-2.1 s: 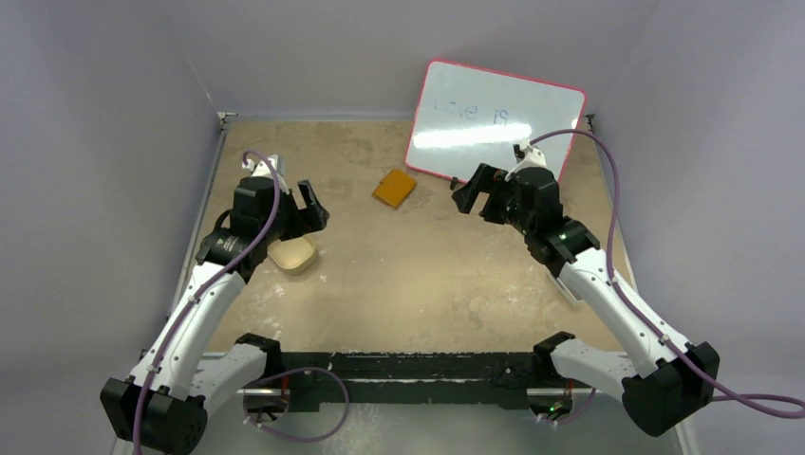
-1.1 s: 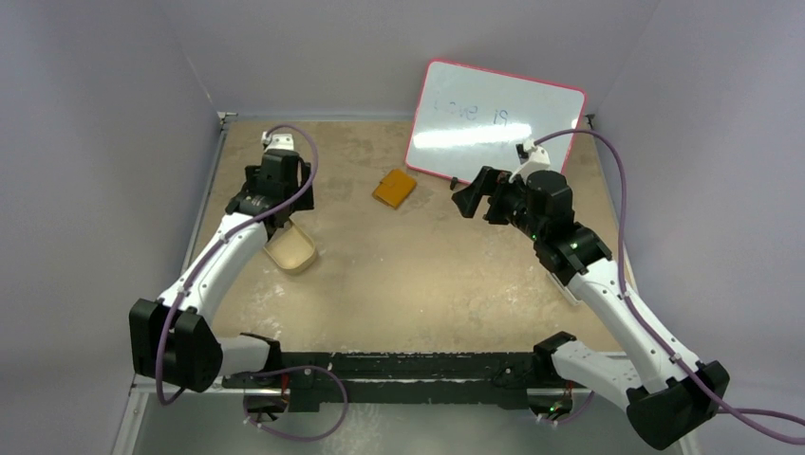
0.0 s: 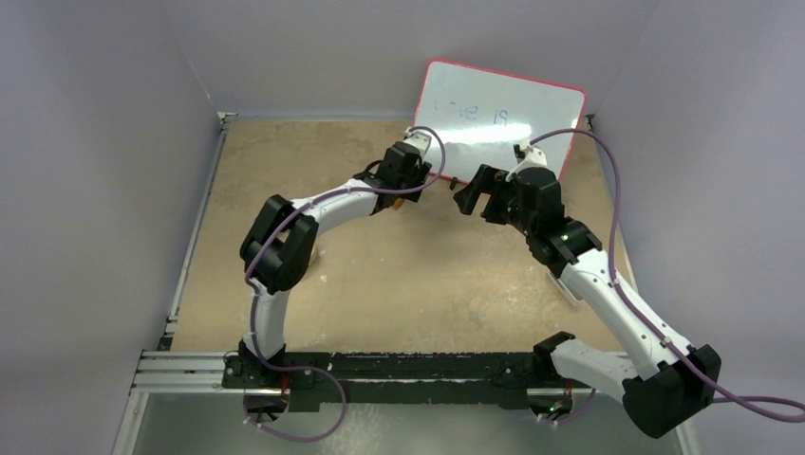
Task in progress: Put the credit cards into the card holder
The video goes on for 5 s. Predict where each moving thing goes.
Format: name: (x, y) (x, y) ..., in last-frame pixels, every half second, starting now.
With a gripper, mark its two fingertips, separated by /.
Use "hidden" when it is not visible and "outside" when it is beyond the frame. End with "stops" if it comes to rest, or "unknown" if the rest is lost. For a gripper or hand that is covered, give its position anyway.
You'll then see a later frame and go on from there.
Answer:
orange card holder: (395, 189) (392, 187) (389, 187) (387, 187) (386, 186) (385, 186) (388, 186) (389, 191) (387, 204) (391, 212) (392, 214)
robot's left gripper: (394, 179)/(415, 186) (390, 188)/(406, 197) (394, 191)/(395, 191) (403, 158)/(417, 160) (364, 174)/(380, 171) (364, 189)/(381, 186) (373, 195)/(378, 193) (378, 187)/(378, 186) (391, 219)/(393, 219) (365, 200)/(379, 199) (378, 209)/(392, 209)
robot's right gripper: (457, 194)/(489, 200) (471, 189)/(502, 196) (473, 193)/(504, 201) (466, 206)/(496, 214) (469, 205)/(499, 212) (468, 205)/(498, 212) (467, 203)/(497, 210) (462, 202)/(491, 208) (445, 208)/(471, 214) (443, 217)/(466, 223) (444, 219)/(465, 224)

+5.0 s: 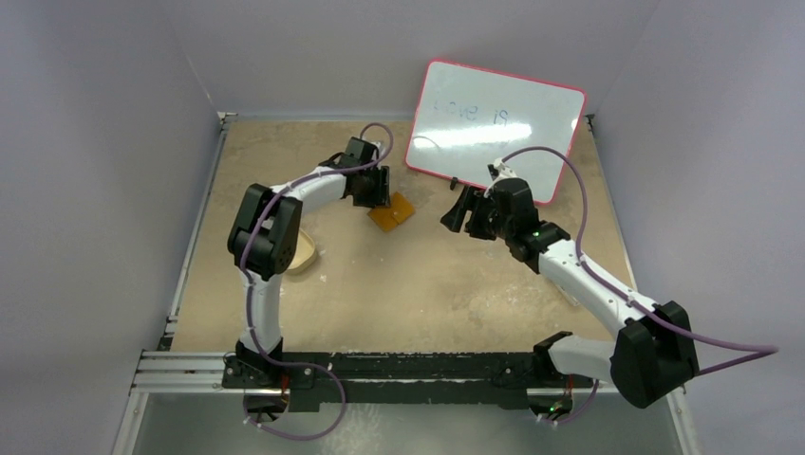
orange card holder: (391, 212) (403, 226) (401, 226) (402, 227) (406, 228) (407, 229) (413, 234) stops
robot's left gripper: (377, 206)/(391, 206) (391, 248)/(403, 246) (371, 215)/(380, 210) (379, 226)/(385, 222) (381, 224)/(386, 221) (379, 223)/(384, 220) (386, 223)/(392, 219) (393, 226)/(398, 223) stops
robot's right gripper: (444, 219)/(465, 223) (441, 228)/(458, 230) (412, 214)/(424, 212) (401, 219)/(410, 215) (404, 221)/(411, 218) (410, 219)/(410, 219) (412, 223)/(412, 223) (418, 231)/(427, 229) (414, 227)/(423, 225) stops

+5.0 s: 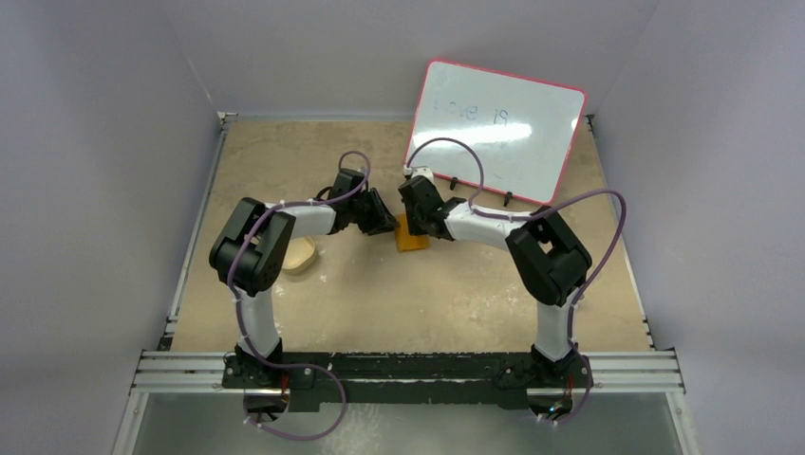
orange card holder: (411, 233) (422, 239) (424, 243) (424, 248) (423, 251) stops
robot's left gripper: (393, 227)/(398, 224) (391, 227)/(396, 224) (409, 226)/(414, 223) (408, 232)/(412, 229) (403, 234)/(408, 232) (402, 249)/(407, 245) (403, 250)/(408, 247) (402, 250)/(406, 247) (416, 243)/(420, 240) stops
robot's right gripper: (417, 226)/(417, 226) (425, 231)/(425, 231) (427, 238)/(427, 238) (429, 236)/(429, 236) (432, 230)/(433, 230) (425, 240)/(434, 240) (422, 247)/(432, 246) (427, 243)/(427, 243) (427, 246)/(427, 246) (440, 252)/(440, 252) (427, 248)/(439, 247)

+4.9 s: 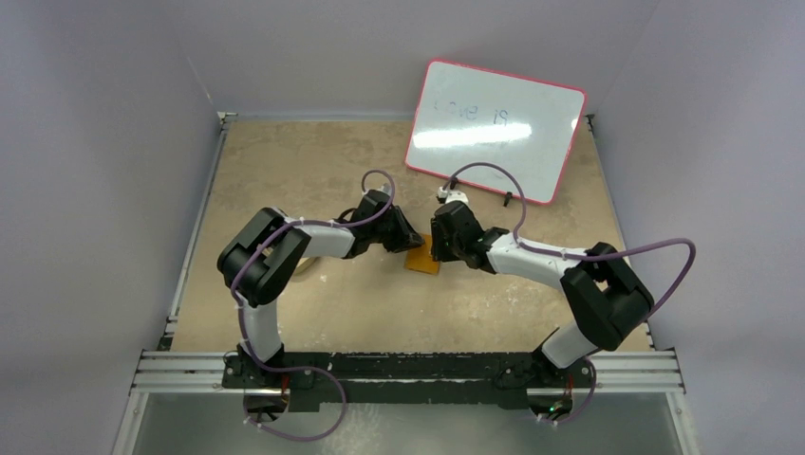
orange card holder: (424, 255) (424, 254) (423, 252) (431, 250) (427, 250) (416, 251) (410, 251) (410, 251) (411, 252) (420, 254) (442, 254)
robot's left gripper: (418, 244)/(421, 242) (416, 244)/(419, 242) (415, 242)/(418, 240) (415, 242)/(418, 240) (415, 242)/(418, 240) (399, 244)/(409, 240) (396, 245)/(404, 241) (396, 245)/(403, 242) (395, 239)/(404, 236) (378, 226)/(391, 220) (395, 249)/(406, 244)
robot's right gripper: (433, 250)/(442, 249) (426, 253)/(441, 253) (434, 248)/(436, 248) (438, 246)/(440, 247) (453, 247)/(453, 247) (453, 246)/(453, 246) (423, 236)/(434, 235) (421, 237)/(428, 236) (429, 240)/(429, 240) (415, 241)/(415, 241) (453, 244)/(453, 244)

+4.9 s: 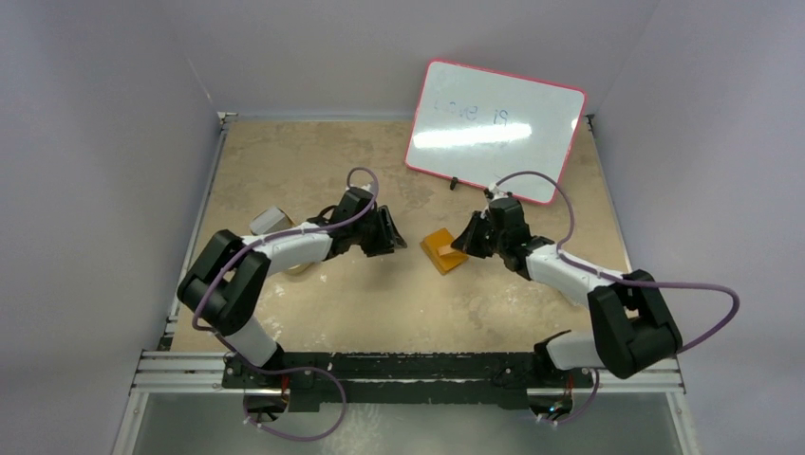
orange card holder: (444, 251) (430, 268) (427, 266) (425, 265) (423, 264) (425, 262) (426, 265) stops
robot's left gripper: (393, 249)/(404, 244) (383, 242)/(394, 236) (379, 247)/(391, 242) (386, 257)/(398, 252) (396, 256)/(406, 252) (406, 249)/(407, 248) stops
robot's right gripper: (452, 244)/(452, 244) (422, 250)/(422, 250) (439, 246)/(439, 246) (458, 253)/(458, 253) (462, 254)/(462, 254) (468, 249)/(478, 252) (429, 244)/(448, 243) (414, 264)/(434, 262) (417, 264)/(436, 262) (432, 265)/(450, 265) (448, 258)/(460, 258)

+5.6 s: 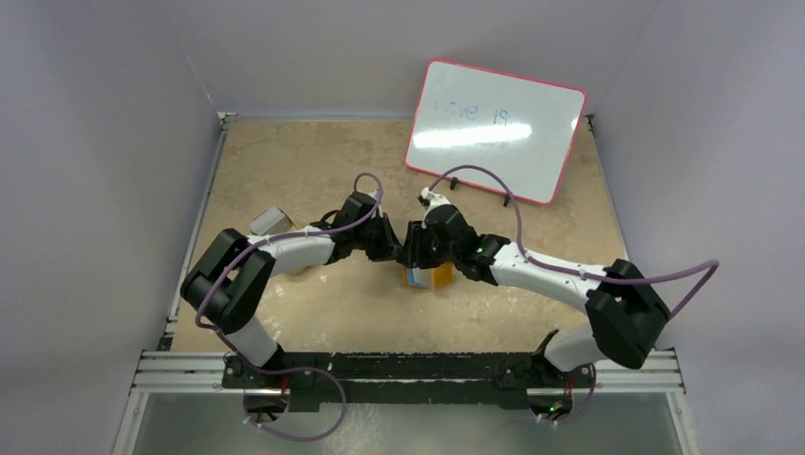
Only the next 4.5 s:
orange card holder: (428, 269) (428, 269) (428, 269) (430, 270) (438, 272) (442, 273) (446, 273) (451, 274) (454, 271) (458, 269)
robot's left gripper: (406, 255)/(407, 255) (406, 255)/(407, 255) (406, 256)/(407, 255) (402, 257)/(409, 255) (403, 256)/(413, 252) (401, 257)/(411, 253) (401, 257)/(411, 253) (402, 256)/(412, 252) (416, 258)/(426, 253) (428, 258)/(437, 253)
robot's right gripper: (398, 258)/(408, 257) (409, 266)/(419, 265) (412, 268)/(421, 267) (419, 269)/(428, 268) (424, 268)/(436, 268) (425, 267)/(447, 266) (428, 268)/(453, 267) (431, 265)/(457, 262) (440, 270)/(465, 268) (443, 263)/(467, 264)

